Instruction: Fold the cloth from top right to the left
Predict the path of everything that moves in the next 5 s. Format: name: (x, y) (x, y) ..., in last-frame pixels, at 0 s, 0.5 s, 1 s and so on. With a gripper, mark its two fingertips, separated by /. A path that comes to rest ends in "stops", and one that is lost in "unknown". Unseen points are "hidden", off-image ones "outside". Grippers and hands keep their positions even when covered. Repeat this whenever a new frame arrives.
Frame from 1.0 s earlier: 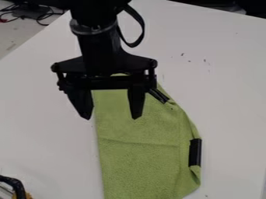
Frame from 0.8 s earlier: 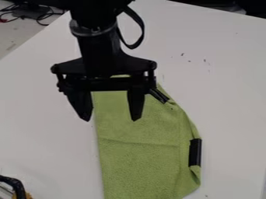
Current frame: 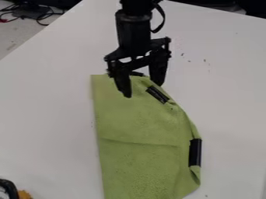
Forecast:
green cloth with black tape: (140, 141) (140, 141) (140, 141) (140, 141) (140, 141) (140, 142) (140, 142) (143, 138) (150, 128) (124, 127) (117, 140)
black robot gripper: (128, 97)/(159, 86) (141, 90)/(161, 77) (145, 93)/(160, 81) (147, 97)/(162, 85) (149, 101)/(164, 90) (150, 104)/(164, 95) (153, 102)/(159, 101) (153, 95)/(159, 94) (149, 76)/(154, 74) (97, 81)/(103, 76) (71, 113)/(77, 108)

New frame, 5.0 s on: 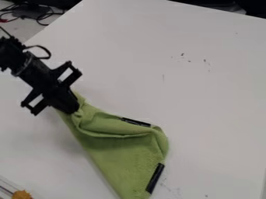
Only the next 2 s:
black robot gripper: (71, 113)/(77, 108) (68, 116)/(81, 106) (66, 118)/(84, 104) (75, 90)/(105, 75) (122, 70)/(155, 60)

